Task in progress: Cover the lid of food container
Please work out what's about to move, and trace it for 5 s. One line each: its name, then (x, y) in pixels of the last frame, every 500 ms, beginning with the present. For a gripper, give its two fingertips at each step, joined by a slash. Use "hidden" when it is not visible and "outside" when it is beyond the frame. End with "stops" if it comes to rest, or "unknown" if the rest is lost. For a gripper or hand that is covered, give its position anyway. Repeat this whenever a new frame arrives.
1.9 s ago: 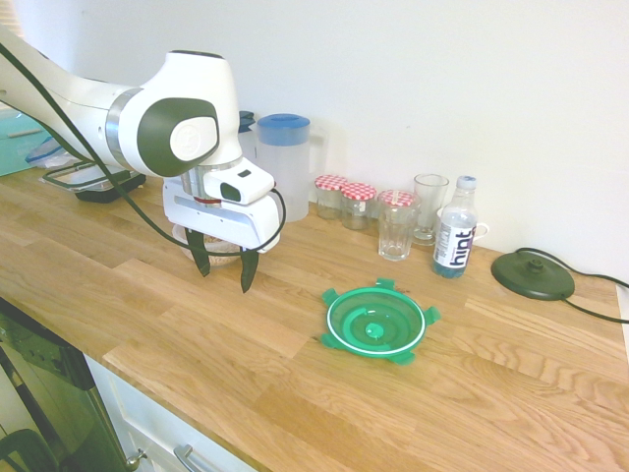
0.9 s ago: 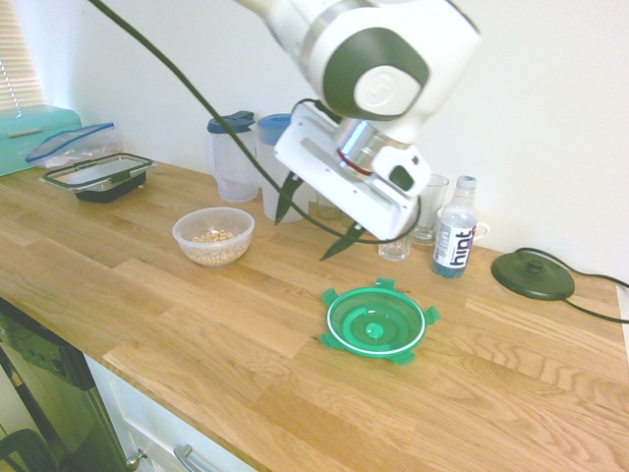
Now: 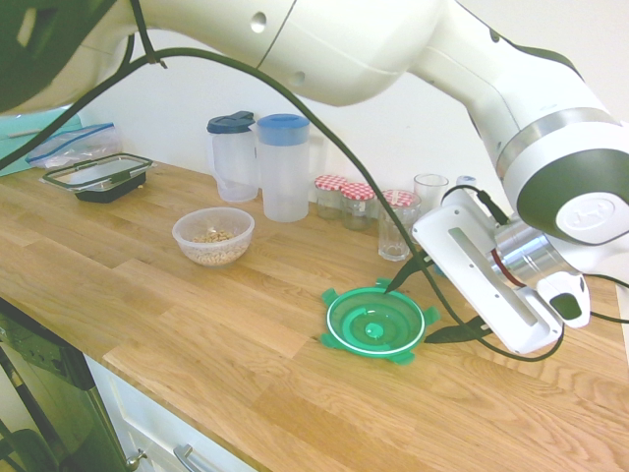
green plastic lid: (376, 323) (376, 323) (375, 322) (373, 321) (371, 321) (362, 317) (374, 295) (399, 251) (382, 218) (353, 190) (312, 178)
gripper: (428, 338)/(391, 293) (426, 353)/(393, 309) (408, 347)/(378, 305) (399, 347)/(373, 309) (395, 348)/(378, 324) (388, 338)/(386, 335) (395, 318)/(394, 316) (443, 244)/(440, 242) (415, 169)/(412, 170) (361, 138)/(359, 140) (306, 136)/(305, 138)

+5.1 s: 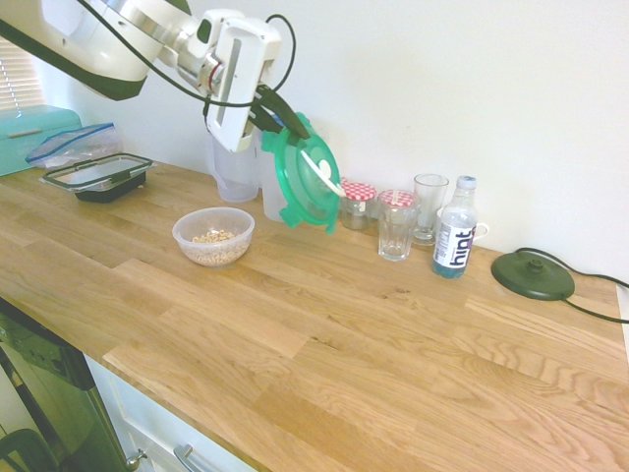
green plastic lid: (307, 177) (242, 180) (201, 182) (203, 185) (208, 192) (208, 198) (208, 205) (206, 207) (201, 208) (185, 212) (169, 217)
clear plastic bowl with food: (213, 237) (213, 237) (213, 237) (213, 237) (213, 237) (213, 237) (209, 237) (205, 237) (199, 237) (184, 238) (173, 239)
gripper: (295, 135)/(295, 138) (224, 144)/(223, 147) (183, 153)/(184, 155) (182, 155)/(183, 157) (188, 163)/(189, 165) (188, 172)/(188, 174) (189, 179)/(189, 181) (186, 181)/(187, 183) (183, 182)/(184, 184) (163, 192)/(164, 196) (143, 192)/(144, 212)

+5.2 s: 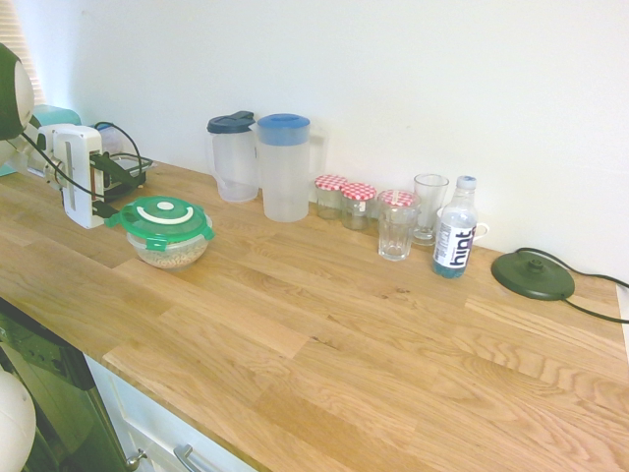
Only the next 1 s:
green plastic lid: (163, 218) (155, 225) (154, 228)
gripper: (133, 184)/(133, 214) (108, 191)/(98, 225) (123, 169)/(93, 193)

